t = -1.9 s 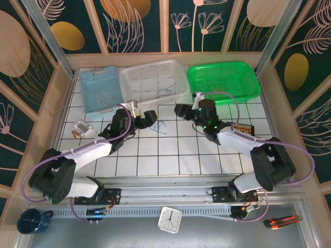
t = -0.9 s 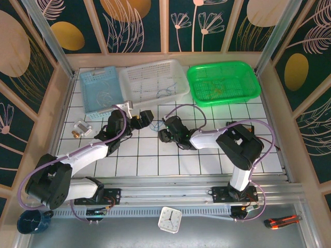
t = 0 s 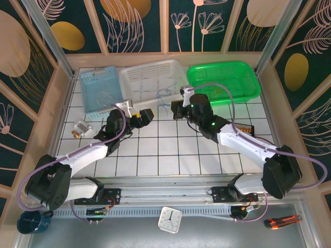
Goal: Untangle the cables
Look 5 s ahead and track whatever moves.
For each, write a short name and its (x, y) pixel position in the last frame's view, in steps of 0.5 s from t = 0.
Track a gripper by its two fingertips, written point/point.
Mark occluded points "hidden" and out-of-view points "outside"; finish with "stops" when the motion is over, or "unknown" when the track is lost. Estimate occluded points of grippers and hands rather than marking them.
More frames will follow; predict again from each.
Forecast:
thin blue cable: (164, 102) (165, 97) (164, 94) (161, 93) (158, 92) (158, 91) (166, 89) (173, 89) (176, 92) (175, 90) (168, 83)
robot's left gripper: (139, 114)/(152, 111) (143, 113)/(154, 112) (148, 112)/(158, 114) (153, 104)/(161, 108) (155, 101)/(163, 106) (157, 101)/(160, 103) (158, 104)/(158, 104) (151, 110)/(151, 110) (141, 103)/(141, 103) (137, 87)/(137, 87) (139, 75)/(139, 75)
robot's right gripper: (172, 103)/(172, 103) (175, 94)/(175, 94) (173, 88)/(173, 88) (171, 85)/(171, 85) (167, 87)/(167, 87) (166, 88)/(166, 88) (186, 76)/(186, 76) (219, 76)/(219, 76) (233, 90)/(233, 90) (243, 100)/(243, 100) (243, 104)/(243, 104)

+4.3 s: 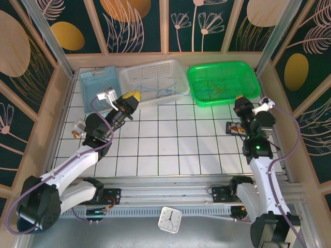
thin blue cable: (177, 93) (170, 86) (163, 78) (152, 78) (150, 70) (149, 77) (149, 84) (148, 90) stops
robot's left gripper: (138, 92)/(138, 92) (138, 80)/(138, 80) (142, 66)/(142, 66) (130, 44)/(130, 44) (132, 31)/(132, 31) (134, 50)/(138, 50) (124, 50)/(140, 51) (112, 87)/(128, 87) (86, 110)/(105, 105) (82, 121)/(100, 114) (83, 119)/(103, 114)
robot's right gripper: (239, 96)/(239, 96) (247, 105)/(247, 105) (231, 99)/(232, 102) (224, 93)/(227, 99) (223, 95)/(227, 102) (219, 97)/(223, 103) (215, 99)/(221, 104) (212, 103)/(224, 109) (223, 105)/(239, 112) (228, 110)/(246, 116) (225, 113)/(243, 117)

